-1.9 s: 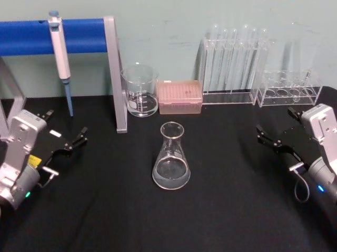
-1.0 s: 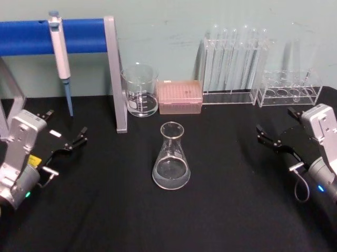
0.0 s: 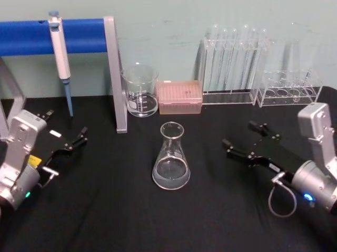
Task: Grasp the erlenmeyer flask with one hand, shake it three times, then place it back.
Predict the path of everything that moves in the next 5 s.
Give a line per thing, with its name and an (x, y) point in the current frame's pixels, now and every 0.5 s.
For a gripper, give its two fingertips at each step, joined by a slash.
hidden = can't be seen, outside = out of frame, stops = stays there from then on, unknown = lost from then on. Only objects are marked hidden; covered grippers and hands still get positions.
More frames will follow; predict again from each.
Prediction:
glass erlenmeyer flask: (171, 159) (171, 159) (171, 159) (171, 159) (171, 159) (171, 159) (172, 158) (174, 154) (184, 128) (192, 107) (197, 104)
robot's right gripper: (226, 144)/(251, 126) (191, 155)/(214, 133) (165, 157)/(186, 134) (156, 151)/(177, 128) (156, 146)/(177, 124) (156, 145)/(176, 124) (161, 140)/(171, 129) (162, 137)/(172, 127) (173, 106)/(185, 96) (182, 84)/(195, 75) (187, 82)/(201, 73)

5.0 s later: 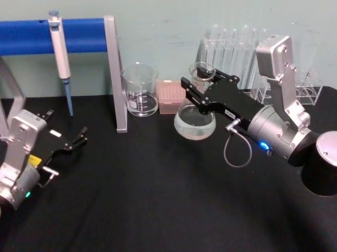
glass erlenmeyer flask: (197, 104) (197, 106) (196, 107) (183, 117) (165, 128) (148, 143) (137, 159) (146, 140) (176, 113) (204, 106) (214, 106)
robot's right gripper: (187, 82)/(201, 73) (188, 84)/(202, 75) (188, 84)/(201, 75) (185, 86)/(198, 77) (160, 101)/(172, 90) (132, 124)/(142, 110) (121, 140)/(129, 124) (132, 119)/(141, 106) (166, 91)/(178, 81) (196, 82)/(209, 75) (206, 82)/(219, 75)

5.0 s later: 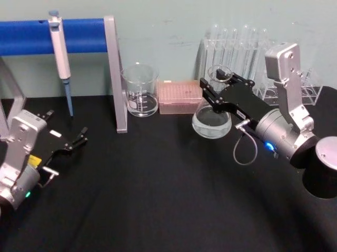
glass erlenmeyer flask: (214, 106) (189, 117) (164, 132) (151, 140) (157, 133) (163, 126) (183, 115) (211, 101) (223, 99) (222, 100) (196, 107)
robot's right gripper: (206, 82)/(219, 75) (183, 92)/(195, 83) (149, 110)/(160, 98) (127, 132)/(136, 117) (121, 140)/(130, 125) (141, 113)/(152, 101) (174, 88)/(186, 79) (205, 77)/(219, 69) (225, 73)/(240, 67) (215, 76)/(229, 70) (187, 84)/(200, 75)

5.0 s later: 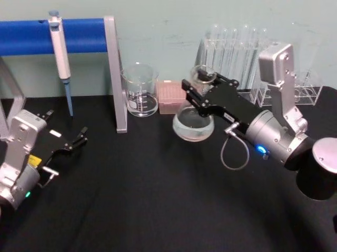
glass erlenmeyer flask: (196, 107) (182, 113) (180, 123) (179, 133) (178, 143) (178, 147) (178, 151) (177, 152) stops
robot's right gripper: (187, 84)/(200, 75) (172, 90)/(184, 81) (169, 97)/(181, 87) (168, 109)/(180, 99) (167, 122)/(179, 113) (167, 130)/(178, 122) (166, 132)/(177, 123) (167, 132)/(178, 124) (167, 132)/(178, 124) (162, 137)/(184, 120) (161, 138)/(185, 119)

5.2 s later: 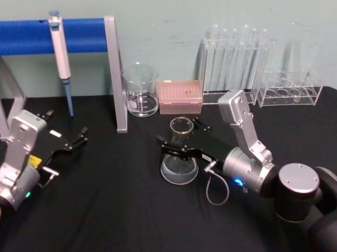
robot's right gripper: (162, 139)/(185, 121) (175, 146)/(199, 127) (191, 152)/(214, 130) (214, 116)/(242, 100) (221, 112)/(251, 102) (219, 127)/(248, 118) (218, 131)/(247, 121) stops

